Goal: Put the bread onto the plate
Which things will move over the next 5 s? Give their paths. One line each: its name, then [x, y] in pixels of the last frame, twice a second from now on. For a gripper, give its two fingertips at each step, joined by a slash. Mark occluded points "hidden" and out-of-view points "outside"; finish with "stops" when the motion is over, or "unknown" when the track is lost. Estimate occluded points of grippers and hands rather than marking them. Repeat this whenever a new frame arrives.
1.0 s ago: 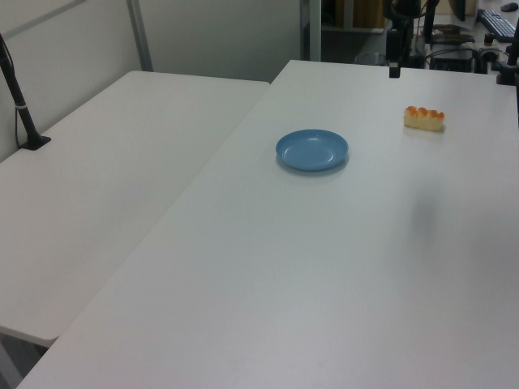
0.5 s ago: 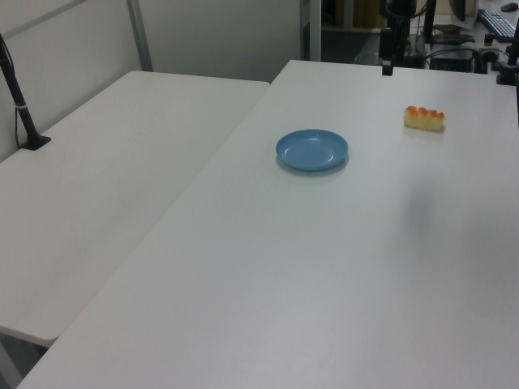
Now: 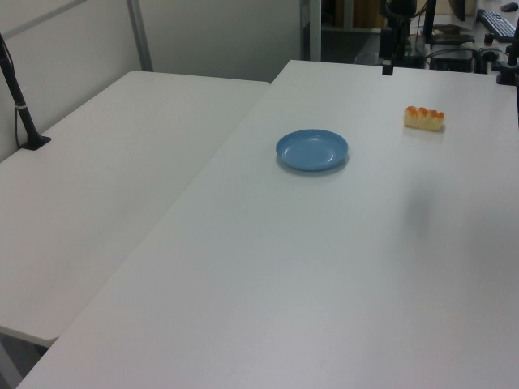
yellow bread loaf: [424, 118] [424, 118] [424, 118] [424, 118] [424, 118] [424, 119] [418, 114] [377, 105] [334, 125] [315, 146] [309, 148]
gripper: [398, 60]/[388, 75] [403, 55]/[392, 69] [416, 64]/[406, 77] [415, 98]/[405, 114] [432, 96]/[424, 114] [428, 108]/[420, 126] [425, 114]/[421, 122] [383, 100]/[377, 106] [331, 121]/[324, 128] [323, 130]/[309, 143] [343, 99]/[328, 113]

